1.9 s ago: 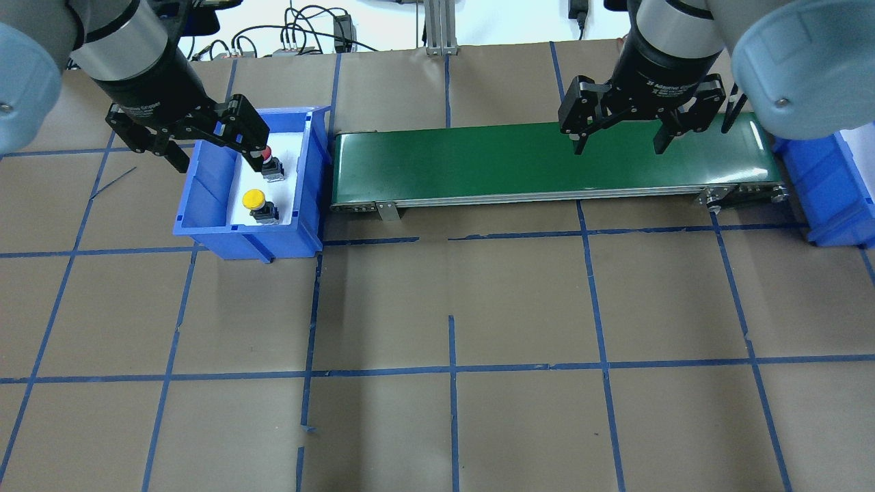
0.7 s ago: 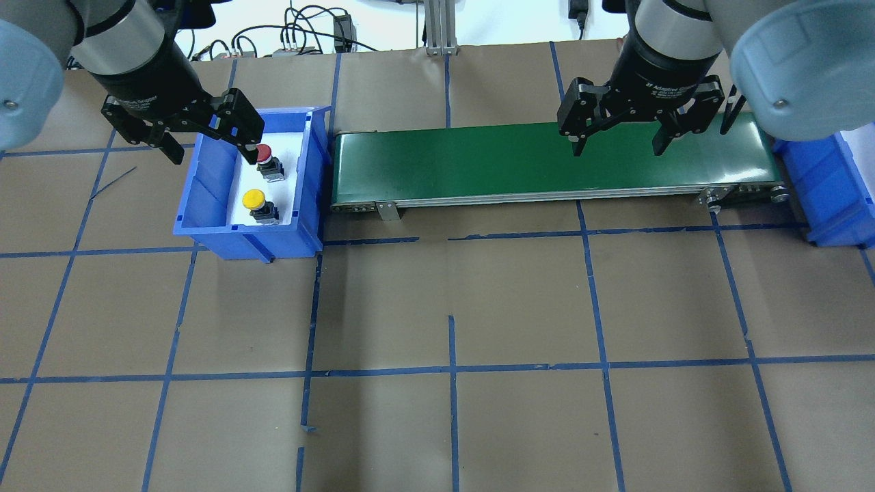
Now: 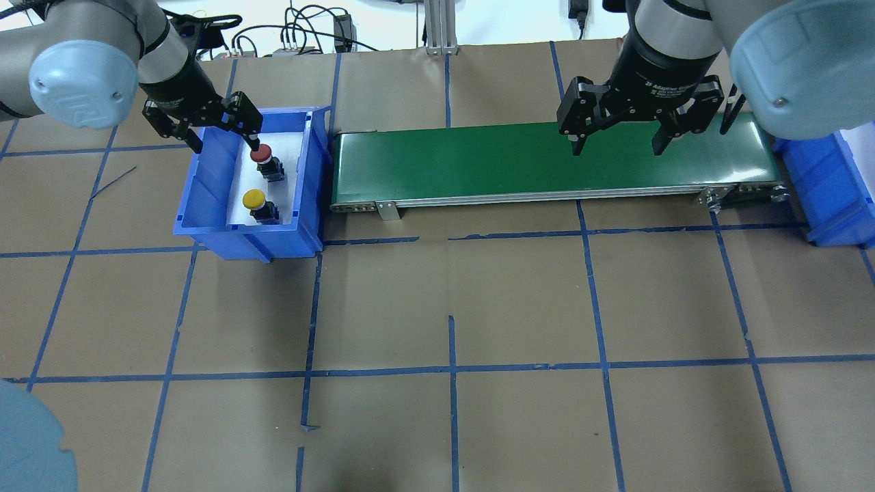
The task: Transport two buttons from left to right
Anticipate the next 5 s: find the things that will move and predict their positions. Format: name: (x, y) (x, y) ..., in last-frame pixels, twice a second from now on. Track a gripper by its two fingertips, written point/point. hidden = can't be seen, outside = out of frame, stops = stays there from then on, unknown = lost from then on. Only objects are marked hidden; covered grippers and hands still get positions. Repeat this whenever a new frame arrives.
yellow push button: (260, 206) (260, 206) (260, 206) (260, 206) (256, 200) (255, 177) (283, 157) (329, 148) (353, 142) (356, 145) (358, 152)
robot's left gripper: (201, 149)/(254, 146) (219, 182)/(268, 180) (232, 201)/(279, 198) (237, 207)/(280, 201) (249, 204)/(267, 201) (236, 180)/(255, 178) (275, 160)/(295, 157) (333, 151)/(351, 147) (346, 142)/(364, 139) (348, 147)/(365, 143) (345, 158)/(369, 154)

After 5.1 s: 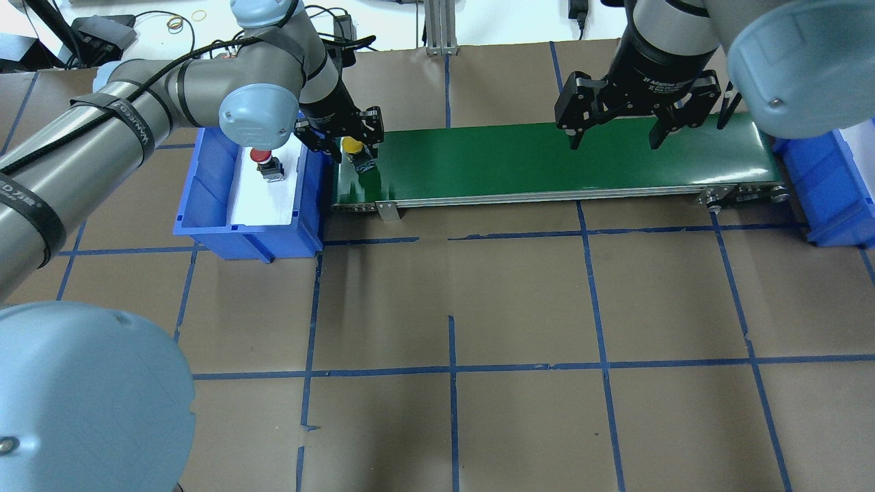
yellow push button: (358, 153) (366, 151) (373, 150) (380, 150) (386, 150) (392, 149) (400, 149) (407, 149) (411, 149) (419, 148) (427, 148)
red push button: (268, 163) (268, 163) (268, 163) (268, 163) (268, 163) (268, 163) (261, 155) (252, 144) (266, 140) (326, 139) (354, 137)
robot's left gripper: (341, 157)/(372, 153) (311, 133)/(362, 124) (230, 119)/(281, 117) (223, 151)/(270, 149) (233, 164)/(278, 163) (240, 156)/(280, 154) (252, 157)/(274, 156) (243, 140)/(262, 139) (265, 118)/(286, 117) (325, 132)/(346, 129) (342, 134)/(363, 131)
robot's right gripper: (576, 143)/(649, 143) (573, 140)/(645, 141) (572, 139)/(644, 142) (576, 137)/(649, 140) (577, 135)/(649, 133) (578, 132)/(649, 128) (583, 130)/(655, 127) (596, 125)/(667, 122) stops

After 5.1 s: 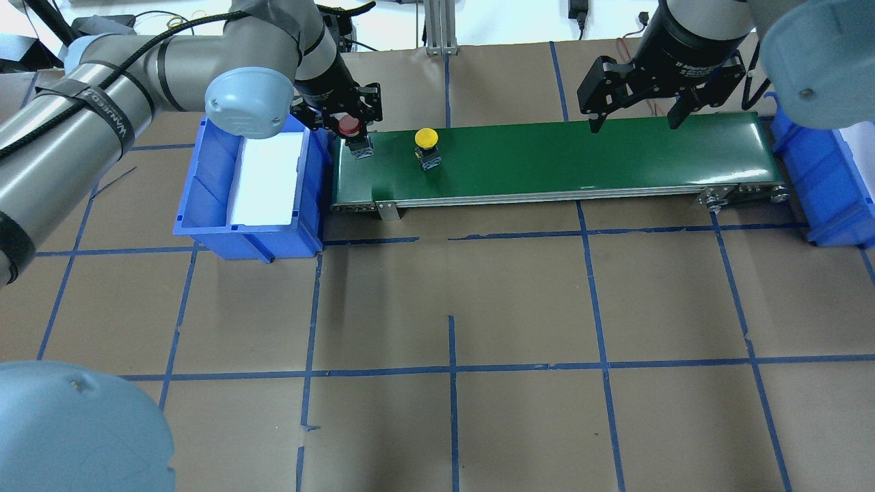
yellow push button: (428, 148) (433, 148) (439, 148) (445, 147) (452, 146) (457, 146) (464, 146) (471, 146) (478, 146) (485, 145) (491, 145)
red push button: (355, 137) (360, 136) (360, 140) (362, 144) (363, 148) (371, 150) (379, 149) (385, 149) (392, 149) (398, 148) (405, 148)
robot's left gripper: (344, 134)/(364, 131) (349, 132)/(368, 129) (350, 136)/(369, 133) (351, 136)/(370, 133) (353, 144)/(372, 142) (343, 145)/(378, 143) (309, 140)/(362, 136) (222, 158)/(285, 148) (178, 166)/(250, 157) (189, 182)/(258, 173) (191, 182)/(260, 174)

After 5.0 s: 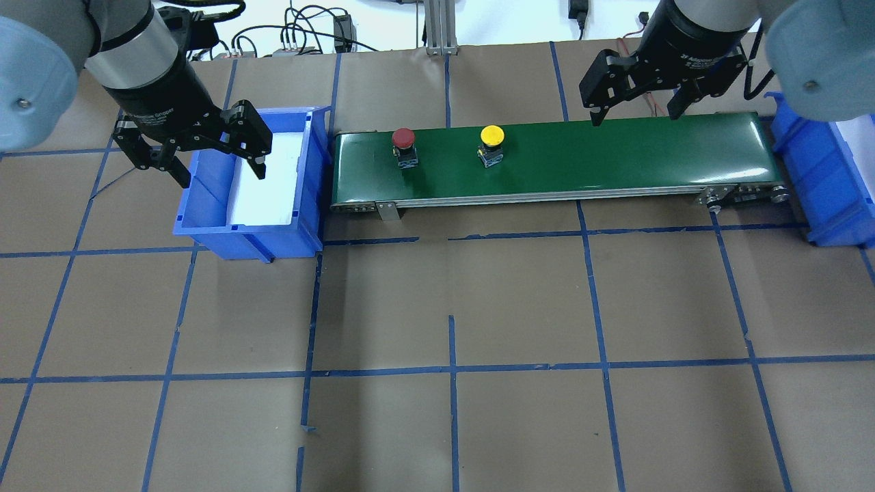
yellow push button: (491, 145) (497, 145) (505, 145) (512, 145) (520, 144) (527, 144) (534, 144) (541, 143) (549, 142) (557, 142) (561, 142)
red push button: (405, 148) (411, 148) (419, 148) (426, 146) (433, 146) (440, 146) (448, 146) (455, 145) (462, 145) (470, 145) (474, 145)
robot's right gripper: (597, 119)/(668, 114) (596, 118)/(667, 113) (596, 118)/(667, 113) (596, 116)/(667, 111) (597, 120)/(668, 114) (598, 122)/(669, 117) (599, 127)/(671, 121) (615, 132)/(689, 124) (633, 117)/(705, 110) (660, 106)/(723, 89) (681, 106)/(719, 73)

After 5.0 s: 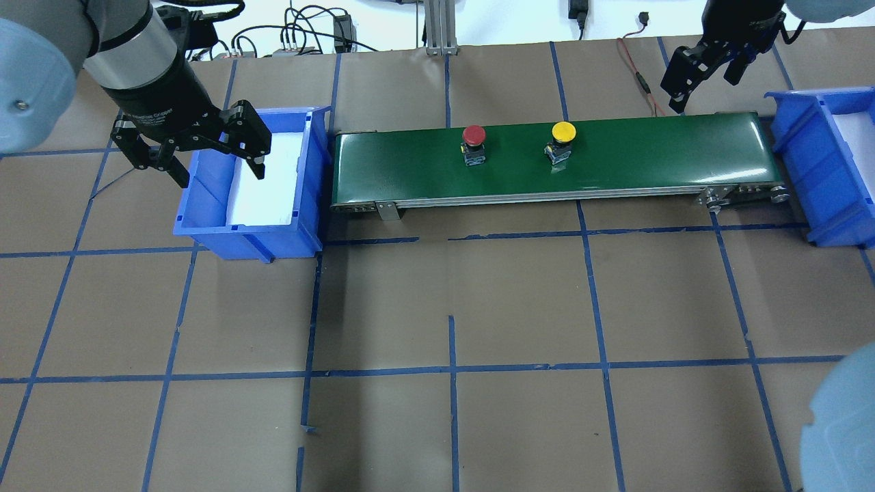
yellow push button: (561, 142) (570, 141) (579, 141) (586, 141) (592, 141) (601, 139) (608, 139) (617, 139) (624, 139) (631, 139) (641, 138)
red push button: (473, 145) (484, 144) (492, 144) (500, 144) (506, 143) (515, 142) (522, 142) (529, 142) (537, 141) (544, 141) (554, 141)
robot's right gripper: (681, 106)/(720, 74) (697, 114)/(721, 76) (705, 130)/(725, 93) (701, 139)/(718, 101) (711, 136)/(713, 94) (714, 138)/(714, 95) (716, 138)/(716, 97) (715, 138)/(716, 96) (712, 139)/(713, 98) (710, 137)/(708, 95) (711, 133)/(706, 91)

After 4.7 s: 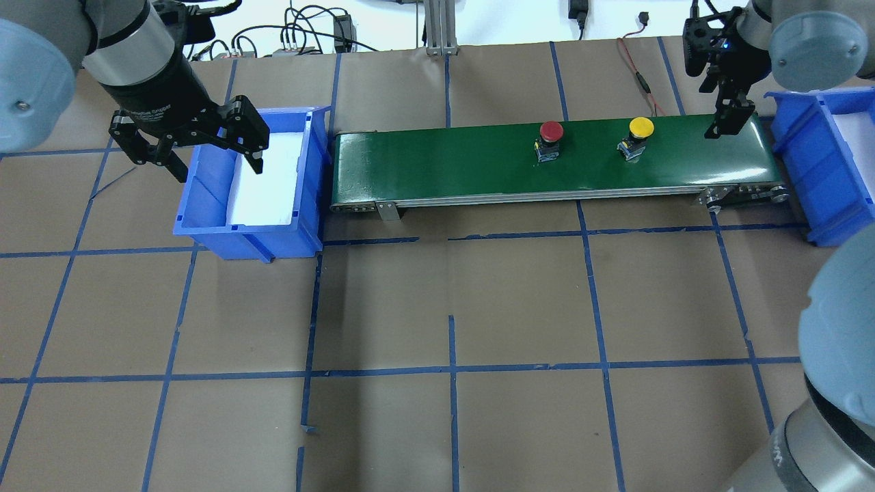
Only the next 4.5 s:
yellow push button: (636, 138) (644, 138) (651, 137) (660, 137) (667, 136) (672, 135) (681, 134) (691, 134) (699, 134) (724, 114)
red push button: (550, 141) (557, 141) (563, 141) (572, 139) (580, 139) (584, 139) (594, 138) (603, 138) (612, 138) (620, 137)
robot's right gripper: (711, 134)/(707, 92) (711, 133)/(706, 91) (710, 131)/(703, 89) (713, 131)/(702, 89) (710, 147)/(695, 107) (709, 151)/(694, 111) (708, 150)/(693, 110) (707, 151)/(693, 111) (708, 150)/(695, 115) (720, 132)/(714, 117)

